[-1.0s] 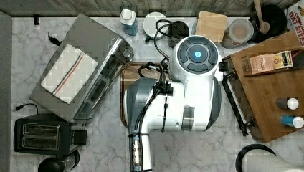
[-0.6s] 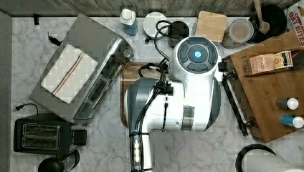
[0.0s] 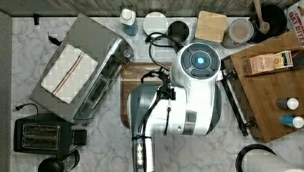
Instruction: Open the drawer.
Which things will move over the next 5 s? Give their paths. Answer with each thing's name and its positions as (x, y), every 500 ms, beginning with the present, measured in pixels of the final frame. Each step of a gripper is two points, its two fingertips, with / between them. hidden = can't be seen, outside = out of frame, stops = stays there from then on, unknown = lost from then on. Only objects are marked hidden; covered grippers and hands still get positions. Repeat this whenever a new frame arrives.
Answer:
wooden drawer with black handle: (263, 89) (263, 89) (263, 89) (263, 89) (263, 89) (263, 89) (263, 89) (263, 89) (260, 91) (252, 95) (241, 99)
gripper: (189, 92)/(167, 80) (196, 95)/(173, 95) (218, 92)/(195, 98) (233, 95)/(211, 102) (242, 94)/(222, 103) (241, 100)/(222, 107) (241, 97)/(221, 104) (236, 101)/(218, 107) (235, 102)/(218, 109) (229, 106)/(211, 114) (206, 115)/(188, 121)

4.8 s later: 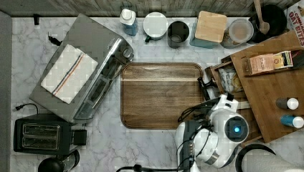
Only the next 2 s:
wooden drawer with black handle: (247, 97) (233, 103) (226, 106) stops
gripper: (217, 111)/(198, 117) (195, 118)/(177, 126) stops

